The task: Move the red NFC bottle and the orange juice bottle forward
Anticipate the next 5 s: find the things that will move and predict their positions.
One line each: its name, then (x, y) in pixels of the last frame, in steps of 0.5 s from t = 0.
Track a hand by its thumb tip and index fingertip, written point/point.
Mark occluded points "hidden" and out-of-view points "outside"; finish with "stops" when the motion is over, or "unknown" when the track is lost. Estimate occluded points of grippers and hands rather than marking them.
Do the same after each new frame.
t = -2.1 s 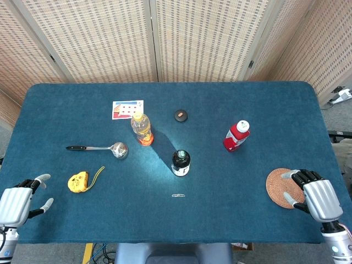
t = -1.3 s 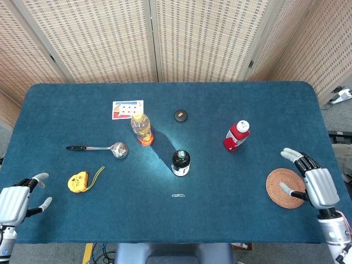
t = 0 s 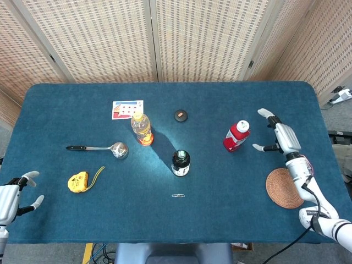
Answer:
red NFC bottle: (237, 136) (237, 136) (237, 136) (236, 139) (235, 148) (231, 162) (227, 166) stops
left hand: (43, 196)/(39, 173) (41, 196)/(36, 173) (40, 196)/(35, 173) (40, 196)/(35, 173) (40, 196)/(35, 173) (40, 196)/(35, 173) (39, 196)/(34, 173) (39, 196)/(34, 173) (48, 192)/(45, 169) (72, 175)/(69, 151) (93, 156)/(90, 133)
right hand: (253, 145)/(258, 111) (241, 146)/(242, 113) (234, 148)/(234, 116) (232, 148)/(231, 128) (231, 158)/(229, 137) (229, 173)/(224, 151) (225, 177)/(219, 147) (231, 178)/(224, 140) (263, 186)/(257, 147) (280, 206)/(274, 169) (285, 214)/(279, 177)

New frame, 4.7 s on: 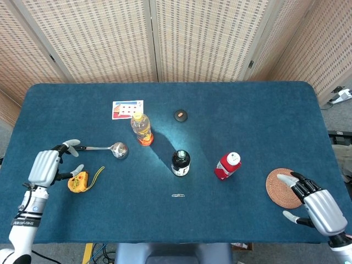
orange juice bottle: (142, 129) (142, 129) (142, 129) (142, 129) (142, 129) (144, 128) (142, 131) (143, 134) (139, 136) (131, 147) (126, 154)
left hand: (83, 166)/(80, 141) (100, 150)/(96, 128) (113, 144)/(109, 122) (134, 146)/(125, 113) (142, 144)/(133, 112) (150, 142)/(139, 114) (149, 140)/(141, 117) (150, 140)/(142, 119) (148, 143)/(140, 120) (140, 153)/(133, 129) (135, 161)/(129, 137)
right hand: (283, 212)/(277, 175) (286, 215)/(280, 178) (287, 213)/(281, 176) (289, 211)/(284, 174) (291, 210)/(287, 172) (293, 209)/(290, 171) (294, 209)/(290, 170) (294, 209)/(290, 171) (290, 213)/(285, 175) (287, 217)/(280, 180) (285, 221)/(278, 183)

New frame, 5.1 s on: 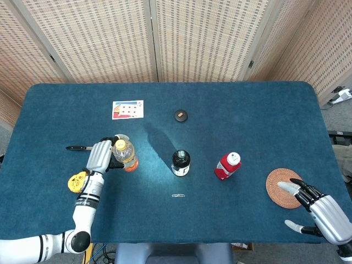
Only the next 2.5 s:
left hand: (134, 162)/(128, 138) (133, 164)/(128, 141) (132, 166)/(122, 133) (127, 167)/(117, 132) (120, 174)/(111, 138) (107, 182)/(100, 144)
right hand: (285, 222)/(278, 183) (286, 220)/(279, 182) (286, 220)/(279, 182) (286, 220)/(278, 182) (288, 216)/(282, 179) (295, 209)/(291, 173)

